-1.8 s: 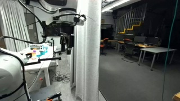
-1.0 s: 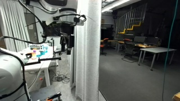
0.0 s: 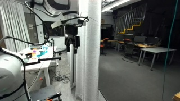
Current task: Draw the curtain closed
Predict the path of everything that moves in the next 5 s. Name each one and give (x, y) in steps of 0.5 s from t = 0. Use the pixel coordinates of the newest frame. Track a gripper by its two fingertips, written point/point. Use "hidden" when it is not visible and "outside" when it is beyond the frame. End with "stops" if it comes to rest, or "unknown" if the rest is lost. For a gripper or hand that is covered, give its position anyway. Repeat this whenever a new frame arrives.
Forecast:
black robot gripper: (68, 51)/(75, 53) (76, 47)/(85, 47) (84, 43)/(94, 41) (88, 42)/(98, 40) (91, 43)/(101, 40) (93, 41)/(104, 38) (95, 38)/(105, 34) (97, 37)/(107, 33) (96, 38)/(106, 34) (91, 38)/(101, 33) (93, 36)/(101, 32)

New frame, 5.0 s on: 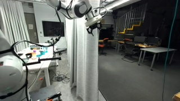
light grey curtain: (85, 49) (86, 49) (88, 49) (90, 50) (102, 50) (115, 50) (124, 50) (125, 50) (125, 50) (124, 50) (117, 49)
black robot gripper: (93, 36)/(101, 32) (99, 33)/(101, 32) (104, 28)/(106, 27) (109, 23)/(111, 22) outside outside outside outside outside outside outside

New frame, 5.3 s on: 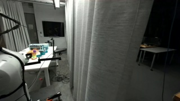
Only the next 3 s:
light grey curtain: (107, 49) (102, 48) (116, 49) (120, 49) (115, 48) (115, 48) (113, 48)

